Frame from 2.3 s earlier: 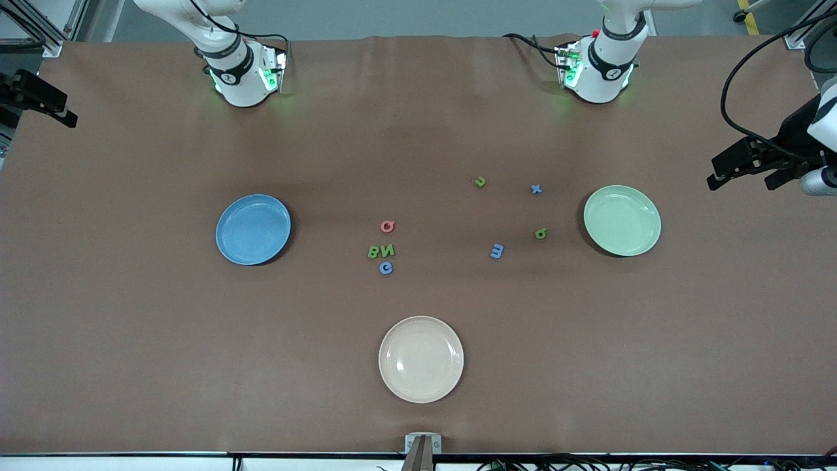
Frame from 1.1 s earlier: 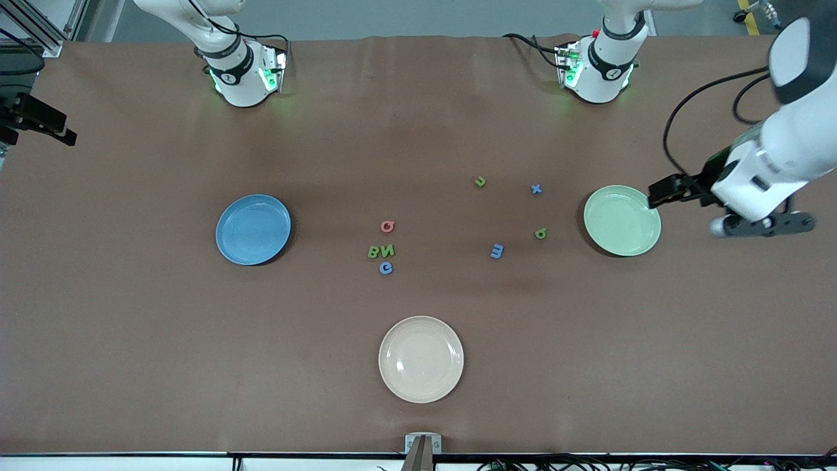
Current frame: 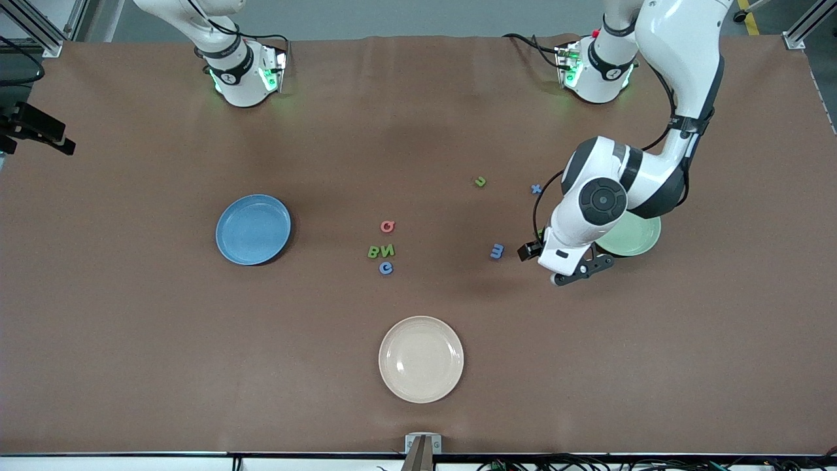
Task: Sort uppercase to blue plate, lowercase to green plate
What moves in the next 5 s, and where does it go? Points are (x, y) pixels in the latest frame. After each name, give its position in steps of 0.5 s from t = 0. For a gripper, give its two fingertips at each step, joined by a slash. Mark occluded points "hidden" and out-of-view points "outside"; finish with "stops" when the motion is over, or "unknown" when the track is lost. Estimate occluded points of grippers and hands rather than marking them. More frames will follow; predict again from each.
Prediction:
robot's left gripper: (528, 256)/(562, 242) (525, 255)/(553, 239) (525, 242)/(554, 227) (527, 239)/(552, 226) (527, 239)/(549, 228) (527, 240)/(544, 231) (530, 239)/(541, 233) (533, 239)/(544, 234) (568, 220)/(581, 216) (607, 207)/(620, 205) (602, 209)/(614, 209)
robot's right gripper: (19, 150)/(74, 150) (56, 196)/(105, 196) (128, 209)/(173, 215) (247, 236)/(289, 236) (323, 254)/(360, 253) (342, 261)/(377, 259) (354, 264)/(389, 263) (368, 266)/(401, 266) (372, 269)/(393, 270) (376, 270)/(389, 271) (367, 275)/(379, 275)

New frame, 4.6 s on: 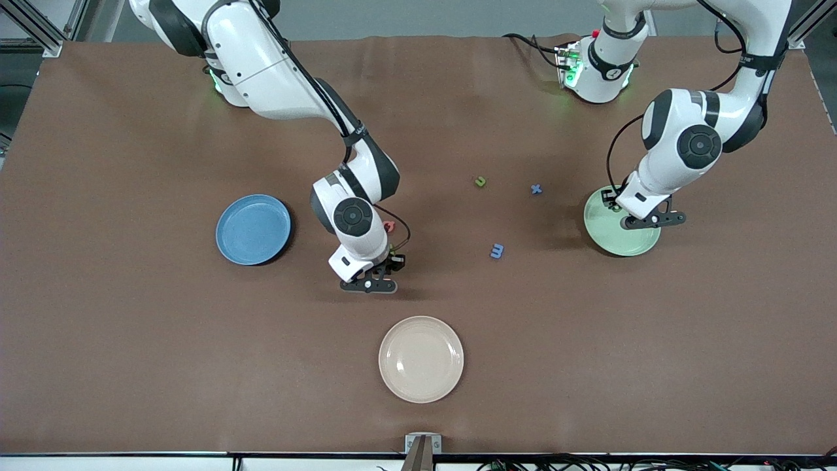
robot's left gripper: (610, 207)/(623, 205) (602, 210)/(615, 209) (608, 211)/(620, 210) (601, 212)/(627, 211) (566, 211)/(600, 208) (534, 200)/(566, 197) (521, 195)/(552, 191) (521, 192)/(545, 190) (524, 192)/(541, 190) (527, 192)/(536, 191) (535, 192)/(545, 191)
robot's right gripper: (377, 270)/(389, 271) (353, 277)/(365, 277) (268, 271)/(281, 269) (254, 245)/(266, 242) (246, 229)/(263, 226) (247, 214)/(281, 215) (287, 210)/(319, 225) (299, 230)/(328, 246) (335, 239)/(359, 260) (349, 246)/(370, 266) (363, 243)/(381, 261)

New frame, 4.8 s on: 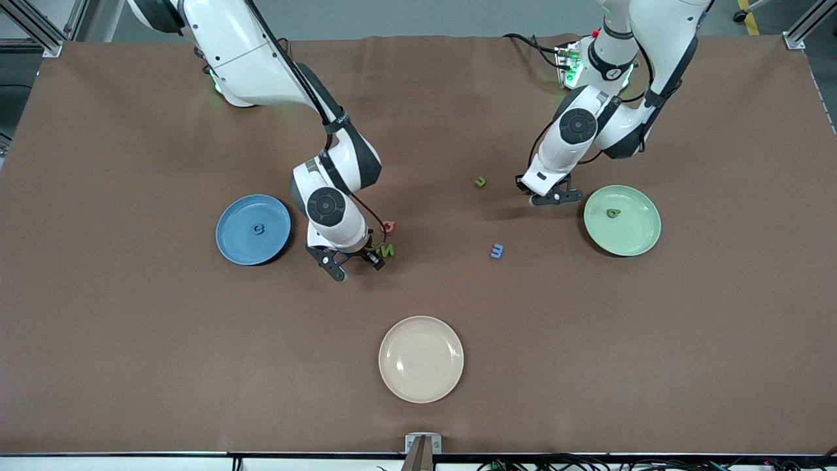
green uppercase letter B: (374, 251) hidden hidden hidden hidden (310, 257) (276, 235) hidden hidden hidden hidden
robot's left gripper: (529, 192)/(538, 191) (561, 197)/(571, 197) (602, 203)/(612, 204) (623, 206)/(633, 206) (624, 211)/(634, 212) (623, 212)/(644, 215) (594, 222)/(630, 223) (526, 232)/(558, 221) (498, 255)/(517, 229) (493, 266)/(506, 236) (488, 263)/(501, 235)
robot's right gripper: (358, 244)/(377, 262) (368, 244)/(384, 260) (369, 248)/(381, 260) (371, 253)/(378, 259) (360, 254)/(366, 260) (304, 251)/(311, 256) (269, 230)/(277, 234) (266, 227)/(274, 232) (257, 223)/(280, 235) (278, 219)/(306, 236) (331, 220)/(364, 231)

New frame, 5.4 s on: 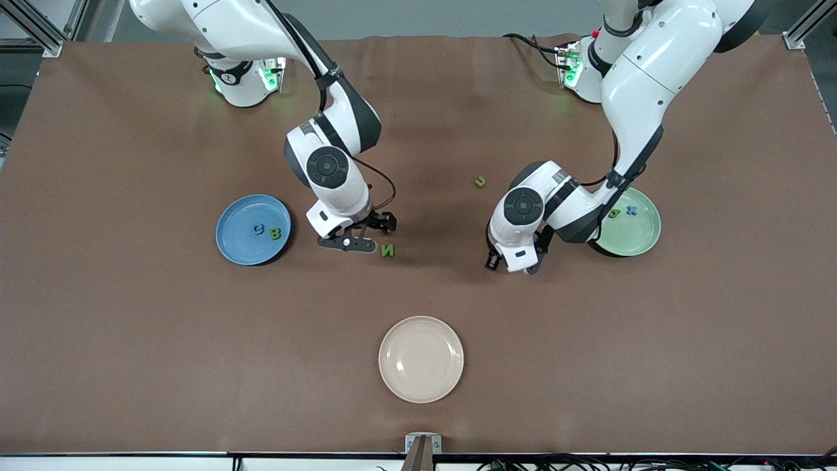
green uppercase letter N: (387, 250) hidden hidden hidden hidden hidden (373, 254) hidden hidden hidden (238, 225)
robot's left gripper: (491, 262)/(500, 241) (492, 260)/(498, 247) (495, 262)/(501, 250) (523, 251)/(533, 240) (575, 234)/(589, 226) (602, 234)/(616, 229) (611, 239)/(626, 236) (615, 240)/(629, 237) (611, 239)/(634, 236) (587, 237)/(621, 234) (536, 220)/(571, 215)
robot's right gripper: (351, 227)/(386, 230) (361, 241)/(395, 241) (372, 244)/(405, 242) (377, 246)/(407, 244) (373, 251)/(399, 250) (381, 252)/(393, 252) (358, 256)/(369, 256) (288, 248)/(301, 246) (240, 227)/(253, 224) (236, 221)/(248, 219) (225, 220)/(238, 218)

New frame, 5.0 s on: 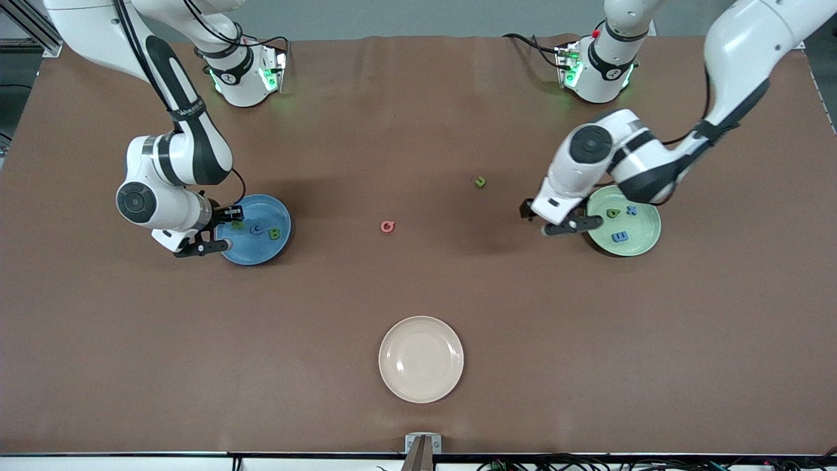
robot's left gripper: (531, 218)/(565, 212) (483, 194)/(515, 185) (470, 183)/(501, 176) (468, 186)/(495, 181) (469, 187)/(490, 183) (471, 186)/(484, 183) (473, 185)/(482, 183) (473, 187)/(483, 185) (489, 203)/(499, 200) (526, 219)/(536, 216) (558, 227)/(569, 225)
robot's right gripper: (224, 220)/(239, 218) (220, 218)/(253, 215) (210, 219)/(246, 216) (252, 206)/(288, 209) (309, 198)/(343, 205) (351, 201)/(383, 207) (373, 210)/(400, 217) (375, 218)/(399, 225) (375, 227)/(397, 232) (380, 231)/(392, 234) (378, 232)/(389, 235)

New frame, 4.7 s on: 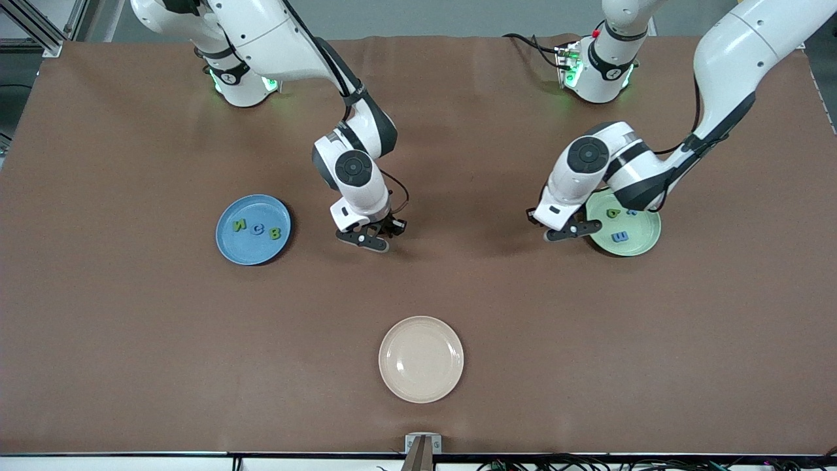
red uppercase letter Q: hidden hidden hidden (276, 226) hidden hidden hidden hidden (259, 215) stops
robot's left gripper: (542, 224)/(553, 221) (576, 229)/(587, 227) (603, 229)/(614, 228) (613, 230)/(624, 229) (615, 230)/(626, 229) (617, 232)/(628, 231) (604, 235)/(635, 233) (606, 240)/(641, 237) (597, 239)/(631, 238) (613, 229)/(647, 234) (658, 227)/(698, 230)
robot's right gripper: (381, 231)/(391, 234) (363, 235)/(373, 238) (303, 241)/(316, 243) (267, 233)/(279, 233) (258, 222)/(271, 223) (258, 217)/(270, 218) (247, 217)/(269, 219) (238, 216)/(272, 220) (215, 214)/(252, 219) (163, 215)/(204, 216) (111, 202)/(157, 202)

